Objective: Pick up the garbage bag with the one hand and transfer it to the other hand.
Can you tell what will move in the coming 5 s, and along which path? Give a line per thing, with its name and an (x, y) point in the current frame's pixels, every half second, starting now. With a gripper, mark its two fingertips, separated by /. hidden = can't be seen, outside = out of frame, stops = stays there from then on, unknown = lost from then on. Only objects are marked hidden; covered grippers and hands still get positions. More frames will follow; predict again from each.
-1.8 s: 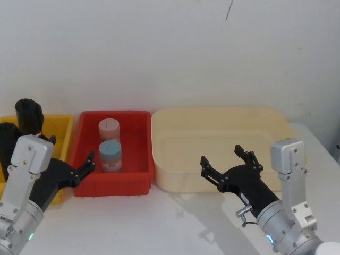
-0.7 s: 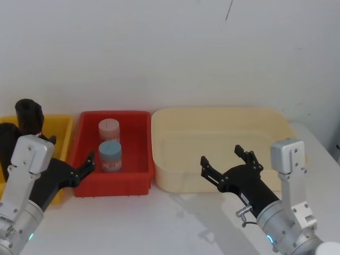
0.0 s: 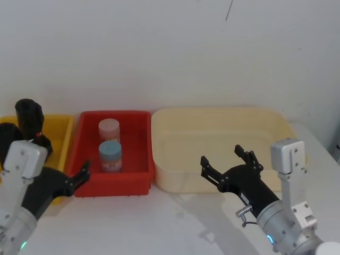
black garbage bag roll: (14, 154) (14, 154) (14, 154) (14, 154) (14, 154) (14, 154) (19, 145) (26, 133) (38, 102) (74, 88) (101, 92)
left gripper: (47, 144)/(87, 163) (25, 146)/(59, 162) (4, 147)/(31, 162) (0, 147)/(15, 161) (0, 142)/(22, 157) (4, 143)/(27, 154) (10, 133)/(32, 142) (17, 120)/(37, 127) (29, 87)/(48, 94) (63, 70)/(83, 79) (91, 74)/(109, 83)
right gripper: (203, 159)/(238, 148) (203, 159)/(238, 148) (203, 159)/(238, 148) (203, 159)/(238, 148) (203, 159)/(238, 148) (203, 159)/(238, 148) (203, 159)/(238, 148) (203, 159)/(238, 148) (203, 159)/(238, 148) (199, 158)/(232, 145) (178, 153)/(209, 134)

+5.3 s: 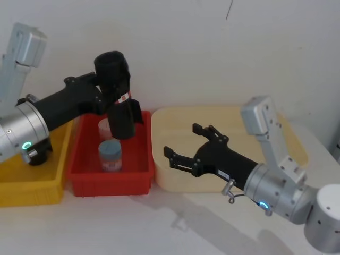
black garbage bag roll: (117, 95) (132, 103) (141, 110) (149, 115) (151, 117) (152, 117) (155, 113) (165, 103) (175, 105) (186, 122) (196, 139)
left gripper: (108, 76)/(125, 86) (122, 84)/(140, 94) (133, 88)/(150, 98) (142, 92)/(159, 103) (145, 94)/(162, 105) (146, 95)/(163, 105) (140, 89)/(161, 109) (121, 85)/(145, 104) (88, 80)/(119, 94) (63, 82)/(96, 94) (38, 85)/(73, 94)
right gripper: (166, 150)/(195, 127) (150, 148)/(178, 124) (140, 153)/(165, 126) (133, 151)/(158, 126) (134, 146)/(155, 124) (138, 142)/(153, 127) (140, 138)/(156, 123) (150, 126)/(166, 113) (157, 117)/(176, 105) (157, 115)/(180, 101) (158, 112)/(185, 98)

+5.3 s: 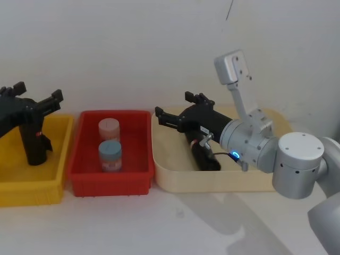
black garbage bag roll: (202, 149) hidden hidden hidden (217, 149) stops
small jar with blue lid: (110, 156) (110, 156) (110, 156) (110, 156) (110, 156) (111, 156) (111, 156) (112, 155) (112, 155) (109, 156) (112, 145)
right gripper: (158, 110)/(188, 96) (129, 126)/(158, 105) (104, 139)/(133, 114) (92, 142)/(121, 118) (80, 144)/(110, 123) (81, 148)/(110, 128) (89, 152)/(118, 132) (98, 156)/(125, 137) (101, 157)/(121, 143) (99, 156)/(116, 145) (102, 144)/(119, 133)

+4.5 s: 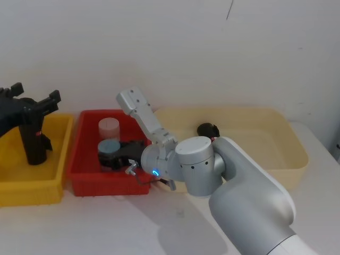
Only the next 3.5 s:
small jar with blue lid: (109, 156) (112, 145) (149, 104) (174, 125) (181, 150) (179, 151) stops
left gripper: (19, 87)/(57, 95) (19, 87)/(57, 95) (19, 87)/(57, 95) (19, 87)/(57, 95) (27, 90)/(63, 98) (40, 94)/(75, 104) (53, 98)/(85, 109) (61, 102)/(91, 114)
right gripper: (99, 156)/(116, 145) (102, 144)/(119, 133) (141, 101)/(160, 92) (170, 86)/(195, 79) (171, 97)/(200, 87) (157, 112)/(188, 95) (144, 128)/(176, 103) (134, 141)/(165, 113)

